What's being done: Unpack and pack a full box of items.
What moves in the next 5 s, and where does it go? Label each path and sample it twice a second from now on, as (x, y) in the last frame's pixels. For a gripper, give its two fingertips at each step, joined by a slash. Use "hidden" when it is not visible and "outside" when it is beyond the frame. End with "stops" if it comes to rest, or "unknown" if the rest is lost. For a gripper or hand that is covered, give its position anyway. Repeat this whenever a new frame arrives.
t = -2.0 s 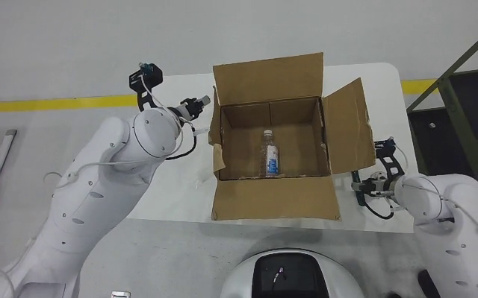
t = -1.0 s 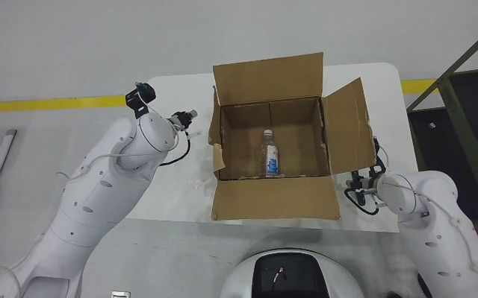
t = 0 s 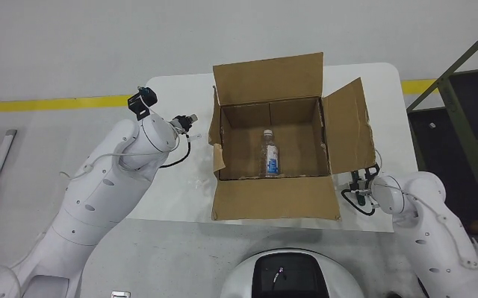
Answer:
green-handled adjustable wrench: (356, 180) (356, 180) (356, 180) (358, 179) (378, 148) (403, 109) (399, 93) (352, 112) (305, 130) (286, 141) (275, 149)
robot's right gripper: (347, 186)/(370, 183) (347, 187)/(369, 185) (348, 186)/(369, 184) (352, 188)/(368, 186) (361, 180)/(362, 180) (392, 128)/(393, 129) (377, 100)/(378, 100) (299, 135)/(301, 135) (294, 143)/(296, 143) (288, 151)/(289, 151) (280, 151)/(281, 151)

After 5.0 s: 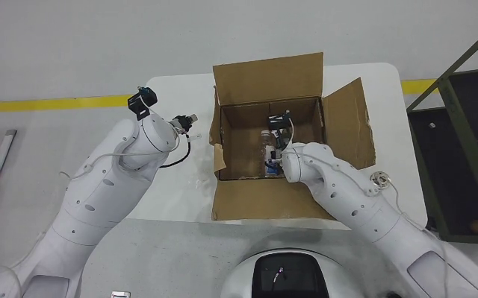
plastic water bottle: (268, 154) (252, 155) (247, 156) (251, 155) stops
green-handled adjustable wrench: (275, 149) (264, 151) stops
robot's right gripper: (280, 151)/(281, 151) (265, 152)/(266, 152) (259, 156)/(269, 154) (257, 138)/(269, 136) (346, 96)/(347, 96) (405, 145)/(406, 145) (383, 171)/(384, 171) (378, 171)/(379, 171) (381, 174)/(398, 169) (376, 179)/(393, 174) (375, 183)/(391, 177)

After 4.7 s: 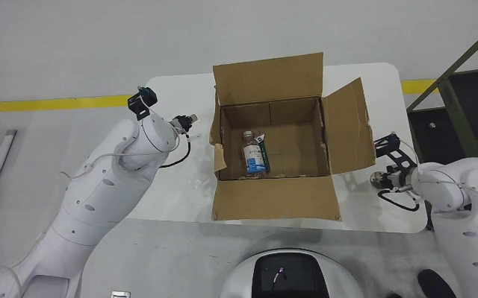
round metal flange: (380, 180) (380, 180) (379, 180) (385, 169) (394, 124) (331, 127) (291, 139) (284, 148) stops
robot's right gripper: (375, 181)/(392, 175) (375, 183)/(391, 178) (375, 184)/(388, 179) (378, 181)/(386, 178) (411, 109)/(418, 110) (336, 115)/(342, 112) (288, 141)/(295, 137) (282, 145)/(289, 143) (275, 152)/(288, 146) (263, 144)/(293, 130) (316, 78)/(317, 78)

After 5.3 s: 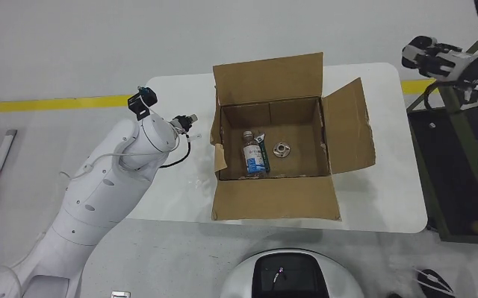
brown cardboard box: (281, 139) (278, 139) (276, 139) (273, 139) (273, 139) (273, 139) (273, 142) (266, 148) (270, 146) (272, 150) (273, 153)
robot's left gripper: (159, 139)/(198, 116) (159, 139)/(198, 116) (159, 139)/(198, 116) (177, 139)/(214, 119) (233, 135)/(235, 135) (239, 136)/(240, 136) (228, 135)/(242, 133) (205, 142)/(243, 129) (198, 141)/(236, 128) (180, 136)/(217, 117) (146, 157)/(179, 131)
robot's right gripper: (402, 51)/(403, 51) (370, 118)/(370, 118) (318, 134)/(318, 134) (307, 140)/(307, 140) (311, 137)/(311, 137) (347, 82)/(347, 83) (319, 70)/(319, 70) (312, 76)/(312, 76) (317, 79)/(317, 79) (329, 39)/(329, 39) (277, 101)/(277, 101)

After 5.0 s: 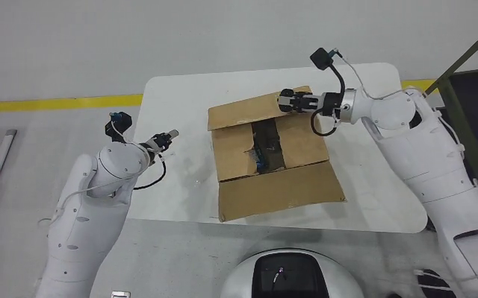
brown cardboard box: (273, 153) (273, 153) (273, 153) (273, 153) (273, 153) (273, 153) (272, 152) (270, 143) (268, 139) (266, 140) (262, 143)
robot's left gripper: (146, 157)/(179, 131) (150, 174)/(184, 150) (149, 158)/(190, 147) (148, 155)/(197, 162) (145, 164)/(192, 184) (177, 183)/(214, 216) (192, 177)/(229, 212) (186, 163)/(227, 197) (179, 142)/(223, 173) (181, 137)/(223, 165) (177, 135)/(220, 162)
robot's right gripper: (277, 101)/(277, 101) (283, 113)/(283, 113) (284, 113)/(284, 113) (286, 114)/(286, 114) (288, 114)/(288, 114) (287, 116)/(287, 117) (294, 97)/(295, 97) (337, 81)/(337, 81) (327, 106)/(327, 106) (321, 131)/(321, 131) (326, 122)/(327, 122)

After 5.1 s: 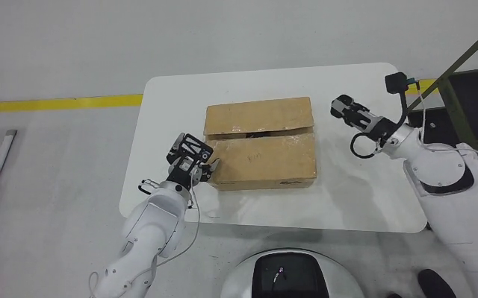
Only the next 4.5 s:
brown cardboard box: (261, 144) (261, 144) (261, 144) (261, 144) (271, 141) stops
robot's left gripper: (177, 135)/(220, 162) (174, 138)/(218, 164) (147, 149)/(194, 167) (198, 169)/(202, 172) (216, 163)/(218, 164) (183, 158)/(220, 181) (183, 170)/(219, 194) (188, 168)/(222, 189) (198, 166)/(213, 175) (188, 161)/(188, 162)
robot's right gripper: (331, 103)/(332, 103) (272, 117)/(272, 117) (268, 120)/(268, 120) (270, 122)/(270, 121) (278, 121)/(278, 121) (271, 119)/(271, 118) (269, 124)/(269, 124) stops

